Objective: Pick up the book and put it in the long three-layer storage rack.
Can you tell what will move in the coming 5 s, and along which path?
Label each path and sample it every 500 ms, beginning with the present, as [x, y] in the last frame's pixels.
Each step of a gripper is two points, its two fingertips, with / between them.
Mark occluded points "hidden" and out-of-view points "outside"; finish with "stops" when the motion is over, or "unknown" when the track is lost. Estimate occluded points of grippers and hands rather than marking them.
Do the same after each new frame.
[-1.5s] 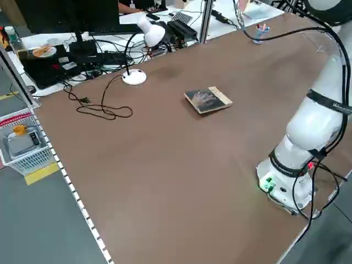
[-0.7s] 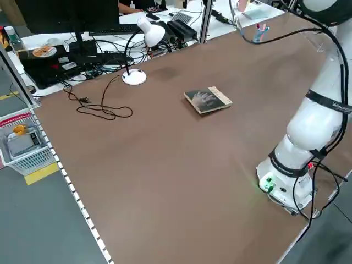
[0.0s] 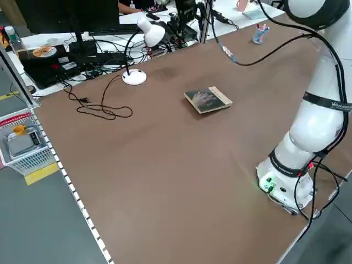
black two-finger gripper: [182, 37]/[201, 30] [181, 51]/[199, 42] [180, 65]/[197, 54] [178, 76]/[193, 64] [176, 87]/[189, 74] [175, 96]/[186, 82] [178, 98]/[188, 83] [180, 100]/[190, 85] [182, 100]/[191, 86] [184, 101]/[192, 87] [186, 101]/[193, 88]

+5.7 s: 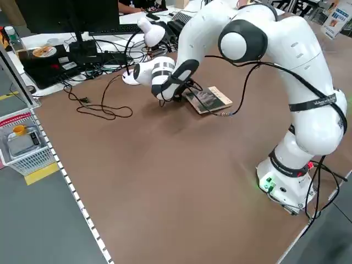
dark-covered book: [208, 100] [208, 100] [208, 100] [208, 100] [209, 100] [210, 100] [215, 89] [220, 75] [225, 61] hidden hidden
black two-finger gripper: [189, 101]/[195, 90] [189, 101]/[195, 90] [190, 101]/[195, 91] [191, 100]/[195, 91] [192, 99]/[195, 92] [192, 98]/[194, 93] [197, 86]/[199, 82] [203, 71]/[204, 67] [208, 57]/[210, 53] [220, 51]/[221, 47] [231, 45]/[232, 41]

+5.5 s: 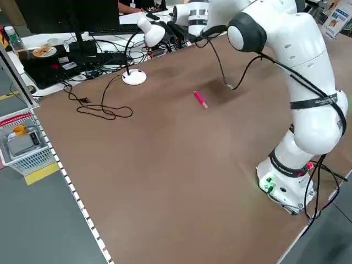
black two-finger gripper: [242, 40]/[243, 36] [256, 36]/[257, 32] [270, 33]/[271, 29] [283, 30]/[284, 26] [289, 30]/[290, 26] [295, 30]/[296, 26] [297, 30]/[298, 26] stops

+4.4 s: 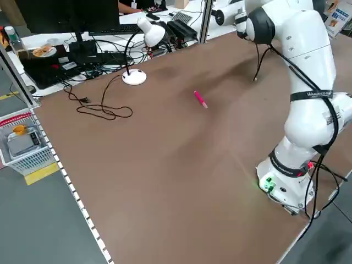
black two-finger gripper: [300, 30]/[301, 26] [300, 30]/[301, 26] [300, 30]/[301, 26] [300, 30]/[300, 25] [300, 32]/[300, 23] [301, 33]/[299, 22] [301, 33]/[299, 21] [301, 33]/[298, 21] [300, 33]/[298, 20] [294, 31]/[292, 18] [280, 26]/[279, 13]

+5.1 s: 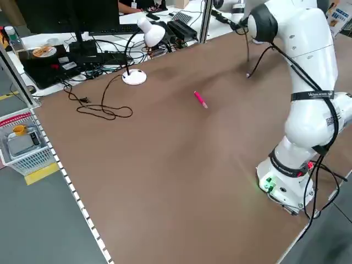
black two-finger gripper: [277, 25]/[276, 12] [261, 22]/[263, 13] [246, 19]/[250, 14] [230, 15]/[237, 14] [213, 16]/[225, 14] [196, 16]/[214, 14] [185, 18]/[205, 16] [183, 22]/[202, 19] [184, 23]/[202, 20] [189, 21]/[207, 19] [192, 19]/[210, 18]

